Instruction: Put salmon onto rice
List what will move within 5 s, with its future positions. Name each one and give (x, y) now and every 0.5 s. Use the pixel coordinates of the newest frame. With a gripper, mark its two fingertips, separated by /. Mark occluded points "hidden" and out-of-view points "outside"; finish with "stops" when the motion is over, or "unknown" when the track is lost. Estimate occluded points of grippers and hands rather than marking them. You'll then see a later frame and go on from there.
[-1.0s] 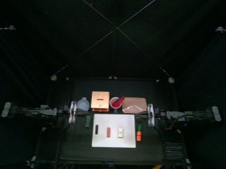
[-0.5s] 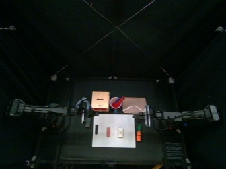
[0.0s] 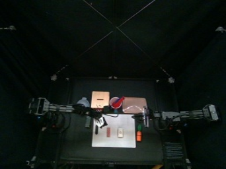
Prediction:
salmon slice: (108, 132) (108, 132) (108, 132) (108, 132) hidden hidden hidden hidden (120, 133) stops
left gripper: (105, 125)/(107, 124) (105, 128)/(109, 126) (106, 131)/(110, 129) (106, 132)/(111, 131) (106, 133)/(111, 132) (107, 133)/(111, 133) (108, 133)/(111, 134) (113, 134)/(116, 135) (119, 133)/(122, 134) stops

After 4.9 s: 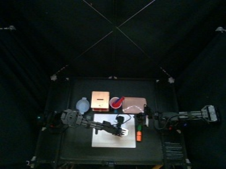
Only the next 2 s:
left gripper: (118, 132)/(122, 133) (117, 131)/(124, 133) (115, 131)/(122, 133) (106, 132)/(112, 126) (100, 124)/(100, 116)

